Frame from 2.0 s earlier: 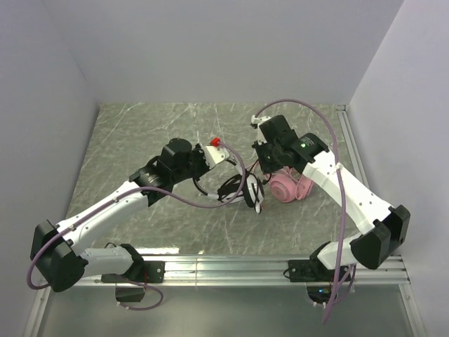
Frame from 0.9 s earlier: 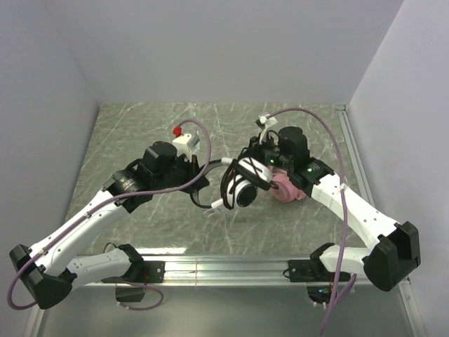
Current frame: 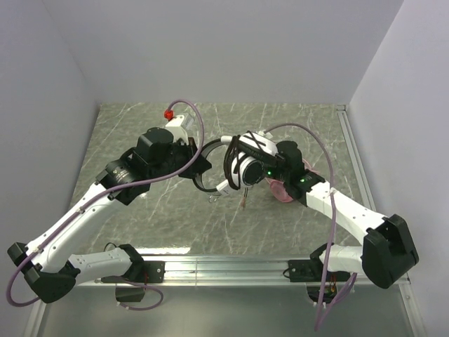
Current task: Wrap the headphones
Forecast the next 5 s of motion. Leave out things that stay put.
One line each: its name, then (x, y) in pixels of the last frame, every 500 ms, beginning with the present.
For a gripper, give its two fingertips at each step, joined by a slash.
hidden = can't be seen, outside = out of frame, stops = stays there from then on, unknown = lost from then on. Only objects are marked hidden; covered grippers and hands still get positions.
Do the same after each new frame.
black and white headphones: (236, 164) (235, 159) (236, 156) (235, 151) (222, 141) (206, 137) (202, 153) (197, 150) (201, 156) (201, 158) (203, 160)
left gripper: (211, 164)/(210, 168) (210, 162)/(210, 166) (211, 160)/(210, 164) (208, 157)/(207, 161) (195, 150)/(195, 156) (182, 148)/(184, 153) (180, 160)/(182, 165) (180, 159)/(184, 162) (183, 164)/(187, 167) (183, 165)/(186, 169) (182, 167)/(185, 171)
right gripper: (251, 172)/(253, 176) (250, 185)/(253, 187) (239, 187)/(241, 191) (227, 188)/(229, 192) (223, 200)/(225, 203) (226, 208)/(227, 211) (226, 203)/(228, 206) (209, 185)/(210, 188) (208, 162)/(210, 165) (203, 165)/(205, 168) (199, 171)/(201, 174)

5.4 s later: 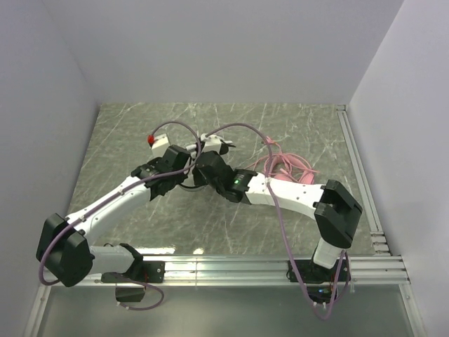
black and white headphones: (203, 161) (204, 167) (206, 169) (207, 169) (209, 165) (209, 161) (194, 145) (165, 144) (138, 146) (133, 146) (132, 146)
left gripper: (182, 168)/(184, 173) (182, 173)/(184, 177) (184, 174)/(185, 179) (186, 174)/(188, 178) (189, 171)/(190, 175) (188, 167)/(190, 172) (176, 155)/(178, 160) (151, 157)/(153, 161) (128, 160)/(131, 165) (123, 163)/(126, 166) (122, 153)/(121, 164)
right gripper: (196, 176)/(199, 178) (194, 182)/(198, 185) (193, 185)/(198, 189) (194, 187)/(200, 192) (201, 185)/(207, 198) (217, 184)/(222, 204) (236, 185)/(244, 200) (237, 185)/(245, 198) (236, 184)/(244, 196) (234, 183)/(242, 194) (244, 175)/(252, 187)

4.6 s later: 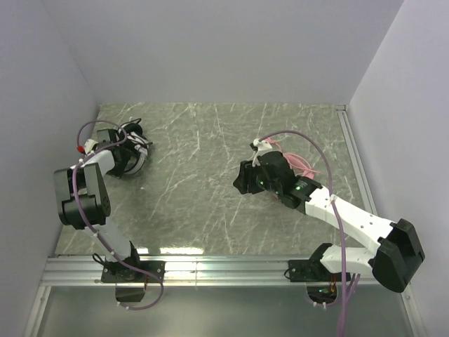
pink headphones: (289, 178) (289, 178) (289, 178) (289, 178) (289, 178) (289, 178) (289, 179) (265, 188) (247, 194) stops
left gripper: (122, 163)/(126, 166) (122, 151)/(120, 163) (153, 124)/(162, 146) (181, 114)/(197, 142) (190, 127)/(202, 155) (194, 130)/(205, 158) (195, 130)/(206, 159) (199, 132)/(210, 161) (206, 149)/(219, 178) (219, 160)/(234, 184) (233, 173)/(230, 196)
right gripper: (234, 183)/(242, 194) (246, 174)/(253, 186) (257, 161)/(266, 171) (271, 147)/(284, 161) (283, 134)/(301, 156) (292, 144)/(310, 158) (292, 161)/(306, 167) (268, 172)/(282, 177) (264, 173)/(279, 180) (275, 172)/(290, 180) (276, 171)/(291, 180)

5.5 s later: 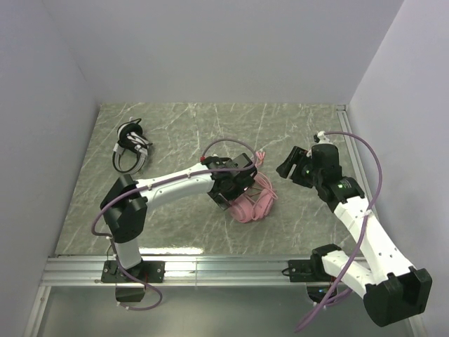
pink headphones: (250, 194) (250, 194) (250, 197) (244, 179) (241, 180) (243, 145) (247, 155) (250, 166) (251, 172) (251, 172) (245, 173)
left gripper: (248, 188)/(226, 209) (251, 188)/(226, 211) (240, 202)/(230, 211) (228, 184)/(217, 188) (223, 177)/(213, 181) (217, 139)/(204, 131) (225, 138)/(215, 130) (234, 141)/(225, 134) (239, 147)/(231, 140) (239, 147)/(231, 140) (252, 156)/(219, 131)
right gripper: (277, 171)/(293, 180) (277, 170)/(293, 180) (277, 171)/(293, 181) (278, 174)/(293, 185) (276, 179)/(293, 190) (274, 172)/(294, 188) (270, 165)/(293, 183) (264, 162)/(287, 178) (258, 165)/(275, 175) (258, 167)/(270, 176) (265, 159)/(268, 164)

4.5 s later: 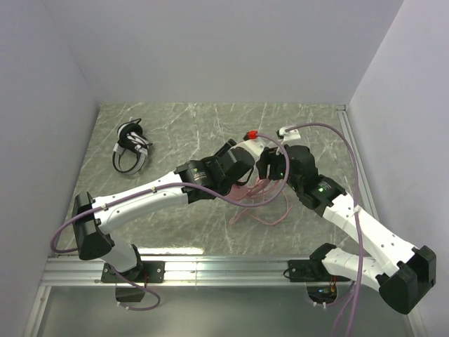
pink headphones: (251, 172) (244, 173) (250, 148) (247, 127) (246, 119) (255, 111) (281, 103) (302, 99) (317, 97) (326, 98) (326, 98)
left gripper: (239, 147)/(231, 140) (252, 157)/(218, 131) (214, 149)/(230, 163) (231, 170)/(252, 188) (245, 174)/(268, 188) (258, 167)/(263, 171) (191, 86)/(194, 90) (161, 59)/(176, 93) (177, 105)/(194, 135) (192, 137)/(210, 159) (195, 145)/(212, 166)
right gripper: (258, 167)/(269, 176) (266, 158)/(268, 163) (275, 156)/(278, 160) (272, 140)/(275, 145) (269, 131)/(271, 137) (277, 127)/(280, 132) (301, 124)/(303, 129) (316, 124)/(318, 128) (329, 124)/(331, 128) (335, 125)/(337, 129) (335, 124)/(337, 129)

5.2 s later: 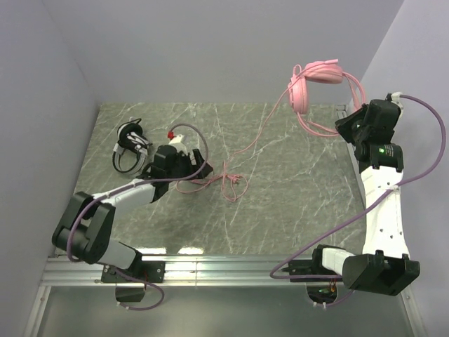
pink headphones: (326, 98) (324, 98) (325, 96) (335, 97) (358, 104) (373, 111) (379, 116) (356, 120) (310, 124) (279, 124) (279, 119)
left gripper: (196, 149)/(213, 169) (216, 145)/(228, 165) (231, 148)/(238, 162) (224, 139)/(226, 143) (118, 114)/(121, 119) (51, 116)/(55, 120) (29, 116)/(56, 119) (69, 118)/(105, 121) (162, 135)/(178, 138) (226, 143)/(232, 154) (230, 138)/(241, 166)
right gripper: (335, 124)/(337, 128) (334, 122)/(336, 127) (333, 120)/(335, 125) (341, 122)/(343, 127) (356, 136)/(358, 141) (365, 145)/(367, 150) (368, 150)/(370, 155) (350, 150)/(352, 155) (316, 145)/(319, 150) (293, 139)/(296, 144) (293, 133)/(295, 138)

